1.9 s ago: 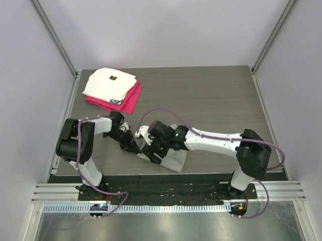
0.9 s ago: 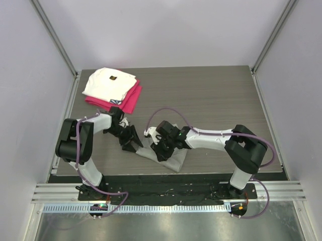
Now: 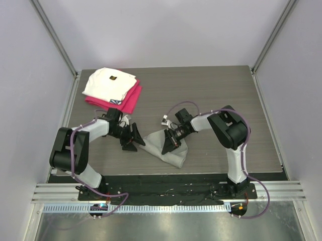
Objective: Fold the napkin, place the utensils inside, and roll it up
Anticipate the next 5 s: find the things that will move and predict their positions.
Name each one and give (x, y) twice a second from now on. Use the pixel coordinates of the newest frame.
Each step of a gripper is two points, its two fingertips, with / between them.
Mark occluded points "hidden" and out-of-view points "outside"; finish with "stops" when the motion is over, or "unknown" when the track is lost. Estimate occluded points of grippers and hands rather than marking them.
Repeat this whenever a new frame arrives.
grey cloth napkin: (167, 148) (167, 147) (167, 145) (167, 144) (166, 143) (163, 146) (160, 149) stops
robot's left gripper: (138, 150)/(145, 144) (142, 150)/(148, 145) (142, 149)/(149, 143) (137, 142)/(148, 134) (131, 140)/(142, 132) (129, 141)/(141, 133) (128, 145)/(140, 138) (131, 150)/(141, 143) (135, 149)/(140, 145) (137, 145)/(139, 144) (137, 146)/(138, 145)
robot's right gripper: (163, 154)/(163, 154) (162, 153)/(164, 153) (161, 138)/(169, 135) (157, 152)/(164, 141) (158, 155)/(163, 146) (157, 152)/(159, 148) (153, 157)/(155, 155) (153, 153)/(155, 154) (152, 152)/(154, 153) (151, 144)/(157, 142) (144, 156)/(148, 144)

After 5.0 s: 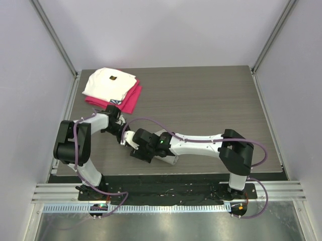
robot's left gripper: (137, 146)/(138, 145) (136, 147)/(138, 145) (132, 148)/(139, 143) (129, 143)/(138, 136) (134, 141)/(138, 138) (139, 141)/(139, 141) (139, 142)/(139, 142) (138, 142)/(138, 142) (136, 141)/(140, 137) (131, 139)/(140, 133) (129, 143)/(138, 138)
robot's right gripper: (144, 156)/(148, 144) (147, 154)/(150, 146) (147, 153)/(150, 149) (148, 152)/(149, 152) (149, 153)/(151, 153) (148, 151)/(152, 150) (152, 141)/(159, 133) (152, 154)/(157, 142) (153, 155)/(157, 145) (154, 149)/(156, 145) (154, 154)/(156, 153)

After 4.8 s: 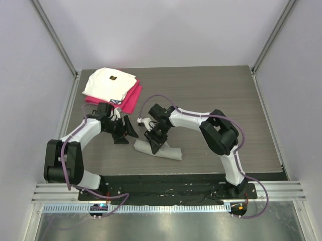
robot's left gripper: (129, 142)/(138, 136) (132, 145)/(140, 139) (141, 143)/(142, 142) (141, 142)/(141, 142) (141, 142)/(141, 142) (141, 142)/(141, 142) (132, 144)/(142, 137) (132, 142)/(141, 136) (138, 143)/(145, 139) (137, 141)/(145, 137) (143, 138)/(145, 137)
robot's right gripper: (154, 153)/(156, 151) (154, 151)/(156, 152) (154, 151)/(156, 151) (155, 135)/(162, 130) (152, 155)/(157, 143) (155, 154)/(158, 144) (156, 151)/(157, 148) (155, 155)/(156, 153) (156, 151)/(157, 151) stops

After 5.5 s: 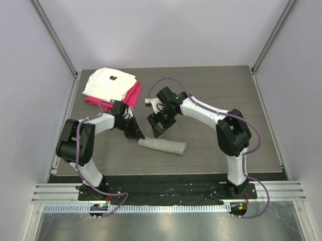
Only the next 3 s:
grey cloth napkin: (162, 146) (162, 146) (162, 146) (163, 147) (177, 133) (191, 123) (194, 120)
robot's left gripper: (144, 138)/(144, 138) (144, 139)/(144, 139) (144, 139)/(144, 139) (141, 139)/(146, 136) (126, 121)/(140, 114) (113, 114)/(127, 106) (111, 116)/(125, 107)
robot's right gripper: (155, 138)/(163, 130) (155, 147)/(160, 134) (155, 151)/(160, 138) (161, 149)/(163, 144) (172, 135)/(176, 133) (190, 121)/(196, 121) (185, 116)/(199, 116)

